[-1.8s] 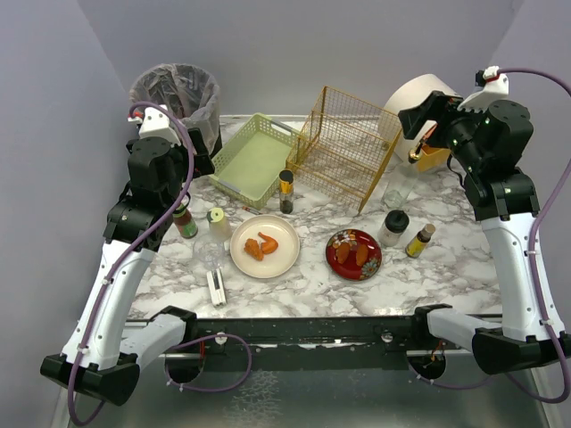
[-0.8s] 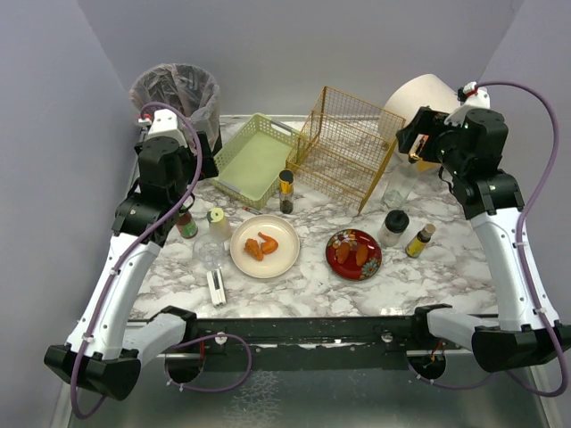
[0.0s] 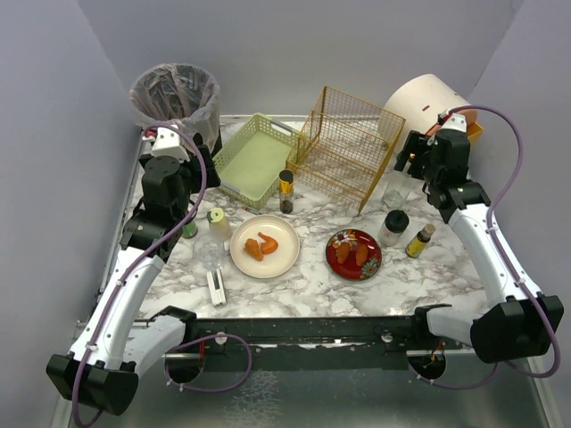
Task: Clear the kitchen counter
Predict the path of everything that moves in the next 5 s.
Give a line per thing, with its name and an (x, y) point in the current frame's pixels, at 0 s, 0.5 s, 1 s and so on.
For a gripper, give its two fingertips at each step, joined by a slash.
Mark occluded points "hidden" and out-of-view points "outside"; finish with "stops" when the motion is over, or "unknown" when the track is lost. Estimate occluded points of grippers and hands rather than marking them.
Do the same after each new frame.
clear glass oil bottle with gold spout: (402, 180) (402, 180) (402, 180) (403, 179) (423, 152) (426, 129) (399, 113) (395, 108) (391, 102) (393, 99) (390, 104)
robot's right gripper: (401, 155)/(427, 162) (401, 151)/(422, 156) (404, 153)/(417, 156) (410, 153)/(421, 155) (433, 121)/(446, 123) (442, 72)/(456, 74) (409, 68)/(421, 70) (399, 52)/(411, 54) (395, 48)/(407, 48) (395, 45)/(407, 44) (385, 47)/(396, 43)

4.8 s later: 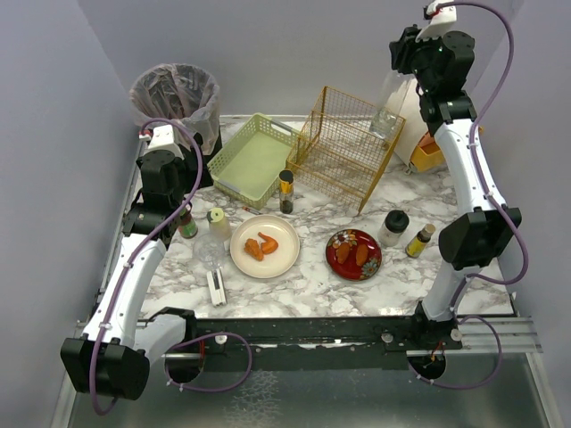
clear glass oil bottle with gold spout: (393, 99) (387, 111) (382, 122) (377, 134) (376, 135) (377, 134) (377, 134) (377, 134) (377, 136) stops
gold wire rack: (344, 149) (344, 149) (344, 149) (344, 149) (344, 149) (344, 149) (344, 149) (345, 149) (346, 152) (348, 161) (348, 161)
robot's left gripper: (171, 172)/(205, 165) (171, 172)/(205, 165) (171, 172)/(205, 166) (171, 173)/(205, 166) (173, 173)/(206, 165) (183, 174)/(215, 168) (191, 178)/(222, 174) (191, 178)/(222, 173) (190, 178)/(222, 174) (196, 178)/(226, 175) (242, 176)/(273, 181)
robot's right gripper: (391, 44)/(403, 42) (378, 57)/(389, 52) (367, 104)/(376, 100) (367, 103)/(389, 96) (389, 80)/(422, 73) (393, 119)/(423, 121) (384, 143)/(407, 150) (379, 156)/(393, 161) (383, 158)/(388, 160) (386, 165)/(394, 167) (396, 150)/(417, 156)

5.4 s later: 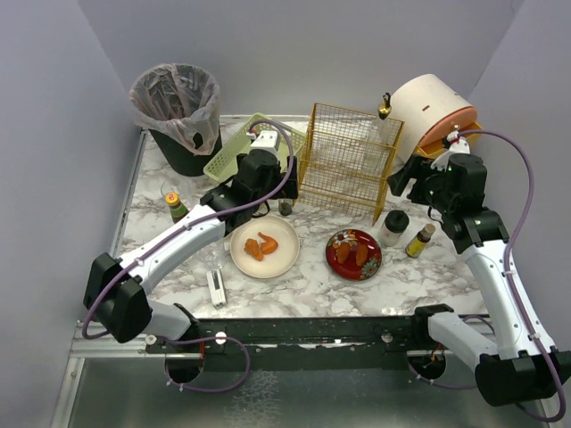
black-capped spice jar with orange label: (285, 193) (285, 193) (285, 193) (285, 193) (281, 185) (295, 149) (317, 135) (335, 120) (350, 113) (353, 119) (353, 133)
robot's left gripper: (263, 178)/(295, 180) (267, 176)/(298, 174) (272, 180)/(295, 178) (276, 180)/(290, 179) (272, 171)/(287, 170) (285, 131)/(301, 132) (309, 114)/(325, 116) (329, 100)/(345, 103) (341, 95)/(357, 98) (345, 104)/(359, 107) (345, 118)/(358, 121)
robot's right gripper: (390, 178)/(414, 183) (387, 192)/(411, 197) (387, 193)/(411, 199) (389, 200)/(412, 205) (389, 202)/(412, 207) (389, 203)/(412, 208) (390, 205)/(413, 210) (389, 208)/(412, 213) (388, 212)/(411, 217) stops

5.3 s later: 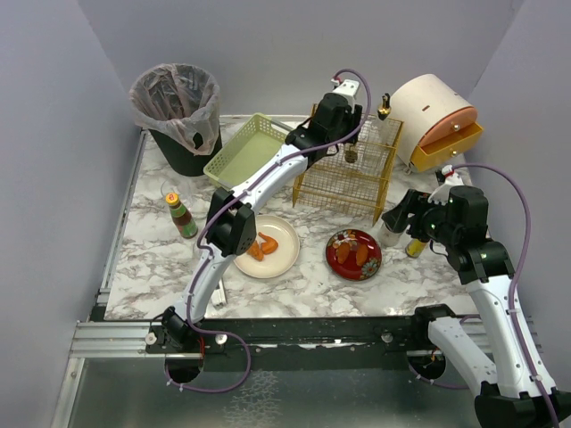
robot's left gripper: (345, 125)/(358, 129) (342, 126)/(367, 132) (341, 121)/(367, 127) (305, 100)/(340, 105) (225, 137)/(263, 135) (163, 189)/(198, 175) (146, 208)/(176, 191) (153, 206)/(183, 190) (160, 209)/(183, 196) (167, 208)/(181, 201) (168, 207)/(180, 201)
robot's right gripper: (385, 215)/(407, 219) (385, 215)/(407, 219) (385, 215)/(407, 219) (384, 207)/(407, 211) (385, 204)/(409, 208) (378, 212)/(401, 217) (375, 213)/(397, 218) stops

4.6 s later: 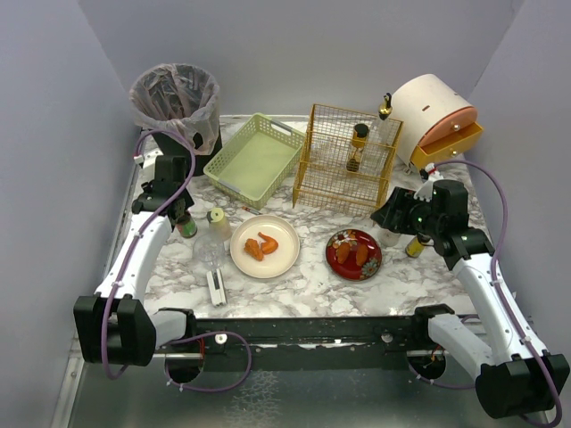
red sauce bottle with green label: (181, 217) (180, 218) (176, 201) (214, 178) (252, 154) (294, 125) (315, 117) (324, 112) (329, 114) (334, 129) (337, 139)
robot's left gripper: (168, 207)/(180, 201) (167, 208)/(180, 202) (160, 192)/(173, 187) (177, 151)/(191, 147) (242, 135)/(256, 135) (288, 99)/(301, 100) (305, 95)/(318, 95) (313, 80)/(326, 80) (319, 92)/(330, 92) (324, 103)/(336, 104) (334, 119)/(346, 122)
robot's right gripper: (373, 215)/(394, 219) (373, 215)/(395, 219) (377, 214)/(399, 218) (384, 212)/(407, 216) stops

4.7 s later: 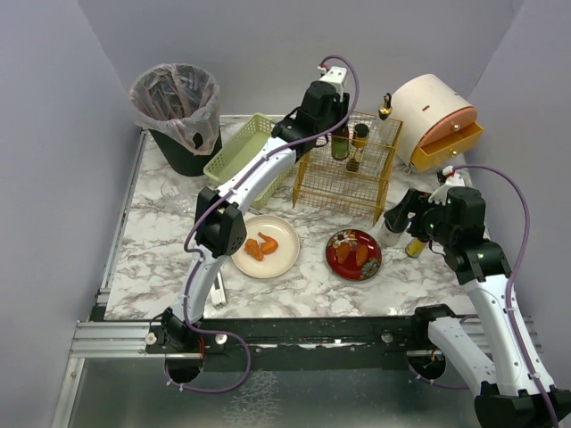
small yellow bottle with tan cap: (419, 242) (419, 242) (419, 242) (419, 242) (419, 242) (419, 242) (419, 242) (419, 242) (419, 242) (419, 242) (429, 220)
robot's left gripper: (333, 114)/(345, 116) (330, 119)/(342, 122) (328, 126)/(339, 129) (327, 123)/(343, 127) (328, 110)/(349, 116) (297, 113)/(325, 119) (240, 165)/(275, 168) (216, 173)/(252, 175) (211, 182)/(245, 186) (206, 181)/(240, 184) (204, 183)/(238, 185)
robot's right gripper: (387, 213)/(411, 218) (386, 213)/(410, 218) (385, 214)/(409, 218) (386, 212)/(409, 216) (389, 206)/(414, 210) (390, 207)/(414, 211) (409, 206)/(437, 215) (422, 215)/(449, 229) (422, 222)/(444, 235) (422, 228)/(435, 236) (428, 227)/(439, 232)

